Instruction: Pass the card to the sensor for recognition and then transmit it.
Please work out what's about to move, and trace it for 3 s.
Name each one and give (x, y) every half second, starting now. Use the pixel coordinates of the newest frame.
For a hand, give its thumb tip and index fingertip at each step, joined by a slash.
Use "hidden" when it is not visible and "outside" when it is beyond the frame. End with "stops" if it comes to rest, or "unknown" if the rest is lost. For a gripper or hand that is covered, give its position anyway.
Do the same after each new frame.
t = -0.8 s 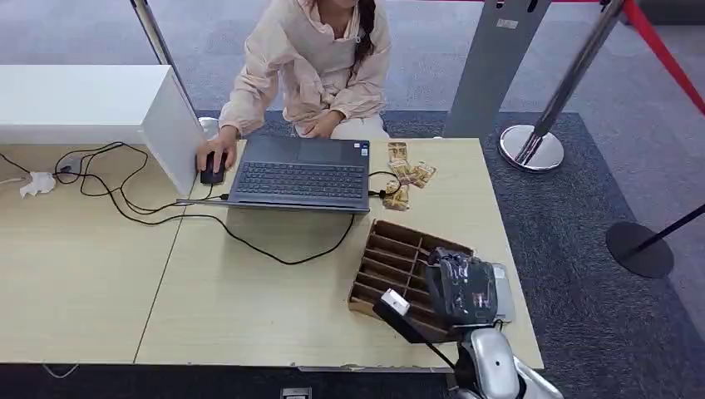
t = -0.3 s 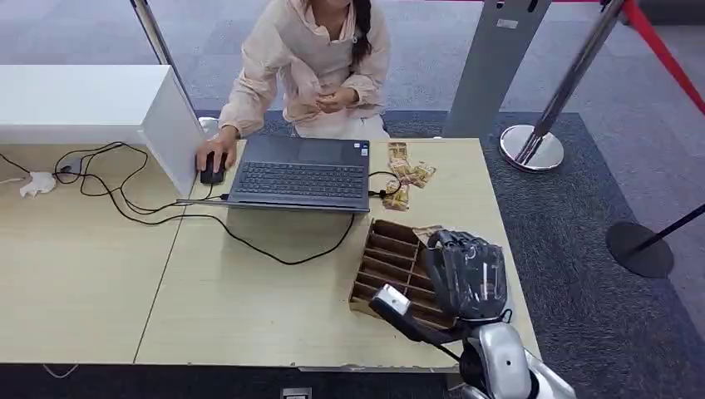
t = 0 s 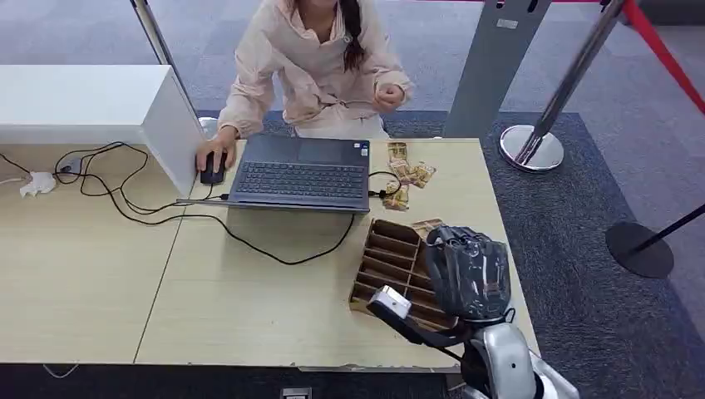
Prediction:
small tan printed card: (430, 229) (433, 209) (433, 166) (435, 160) (429, 168) (429, 177) (430, 185)
dark five-fingered robot hand: (431, 241)/(434, 231) (434, 226)/(438, 216) (441, 180)/(444, 166) (433, 171)/(440, 147) (431, 194)/(467, 129) (488, 198)/(585, 171) (544, 203)/(703, 212)
human hand on the right: (379, 94)/(377, 101) (421, 175)/(414, 183) (437, 154)/(430, 165) (438, 153)/(430, 161) (430, 157)/(439, 164) (422, 164)/(434, 175) (414, 172)/(430, 185)

